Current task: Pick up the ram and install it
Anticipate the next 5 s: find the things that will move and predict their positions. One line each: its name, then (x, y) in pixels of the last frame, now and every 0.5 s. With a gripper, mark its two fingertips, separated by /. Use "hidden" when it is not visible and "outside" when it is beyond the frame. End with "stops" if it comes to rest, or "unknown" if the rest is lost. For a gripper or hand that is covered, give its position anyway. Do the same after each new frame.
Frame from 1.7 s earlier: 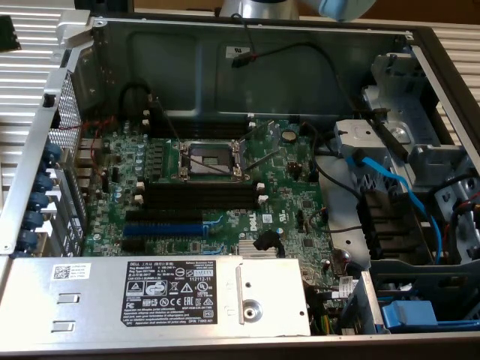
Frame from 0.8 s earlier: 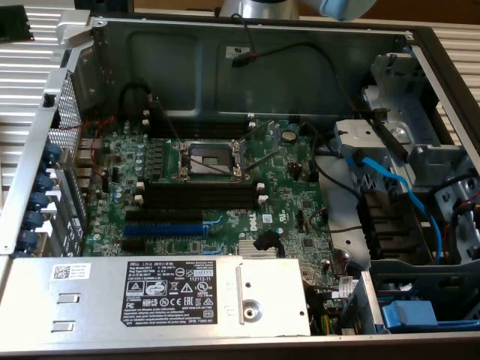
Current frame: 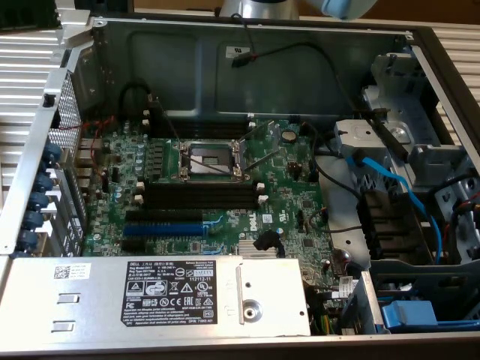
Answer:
green RAM stick: (28, 15) (35, 14) (43, 14) (51, 13) (58, 13) (65, 11) (72, 10) (79, 8) (95, 7) (106, 6) (107, 5)
gripper: outside outside (9, 0)/(9, 2) outside/(23, 1) outside outside outside outside outside outside outside

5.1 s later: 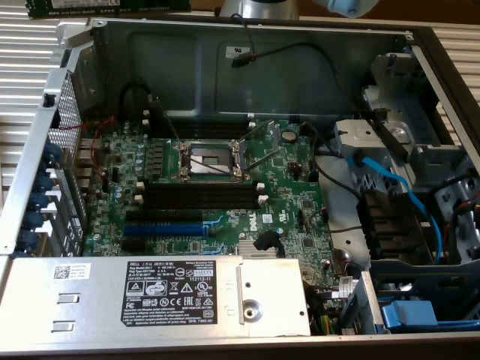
green RAM stick: (107, 5) (128, 6) (150, 6) (167, 6) (170, 5) (176, 4) (186, 4) (192, 5) (195, 8) (199, 10) (201, 13)
gripper: outside outside outside outside outside outside outside outside outside outside (203, 0)/(203, 1)

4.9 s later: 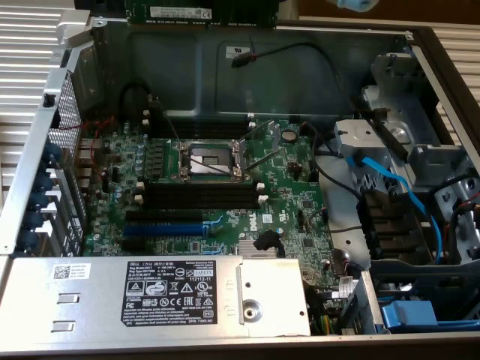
green RAM stick: (202, 12) (200, 15) (199, 18) (197, 22) (197, 22) (197, 22) (195, 23) (194, 24) (194, 26) (194, 27) (196, 33)
gripper: outside (203, 5)/(203, 6) (200, 10)/(200, 11) (199, 11)/(199, 13) (199, 12)/(199, 13) (199, 12)/(199, 13) (195, 13)/(195, 14) (195, 14)/(195, 15) (195, 16)/(195, 17) (195, 16)/(195, 17) (196, 24)/(196, 25)

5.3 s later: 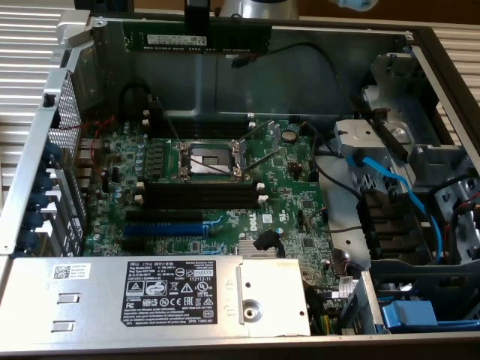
green RAM stick: (197, 38) (199, 34) (198, 37) (198, 48) (198, 62) (198, 73) (199, 81) (200, 86) (201, 90) (201, 96) (202, 105)
gripper: (198, 27)/(198, 28) (200, 23)/(200, 24) (200, 26)/(200, 28) (200, 37)/(200, 39) (200, 54)/(200, 56) (200, 65)/(200, 67) (201, 74)/(201, 76) (202, 78)/(202, 80) (202, 81)/(202, 82) (202, 87)/(202, 88) (202, 94)/(202, 96)

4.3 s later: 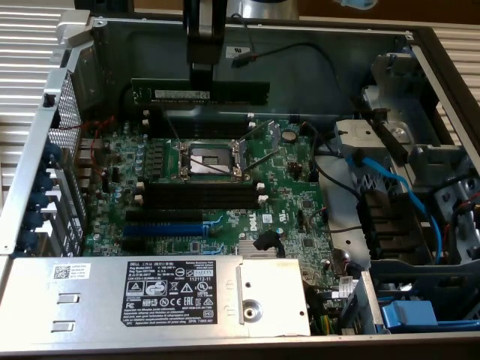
green RAM stick: (201, 92) (202, 102) (203, 111) (204, 120) (206, 128) (207, 135) (207, 142) (207, 148) (207, 154) (206, 160) (206, 164)
gripper: (202, 84)/(202, 85) (202, 91)/(202, 93) (202, 99)/(202, 101) (203, 113)/(203, 115) (209, 121)/(209, 122) (208, 128)/(208, 129) (208, 135)/(208, 136) (208, 142)/(208, 143) (208, 148)/(208, 149) (207, 153)/(207, 154) (207, 157)/(207, 159)

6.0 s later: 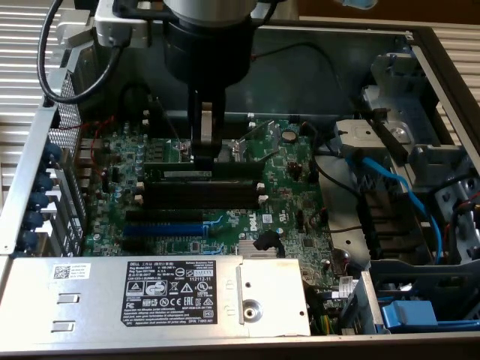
green RAM stick: (204, 171) (204, 174) (203, 176) (203, 178) (203, 181) (203, 183) stops
gripper: (205, 165)/(205, 166) (204, 168)/(204, 170) (204, 170)/(204, 171) (204, 171)/(204, 173) (204, 174)/(204, 176) (204, 177)/(204, 179) stops

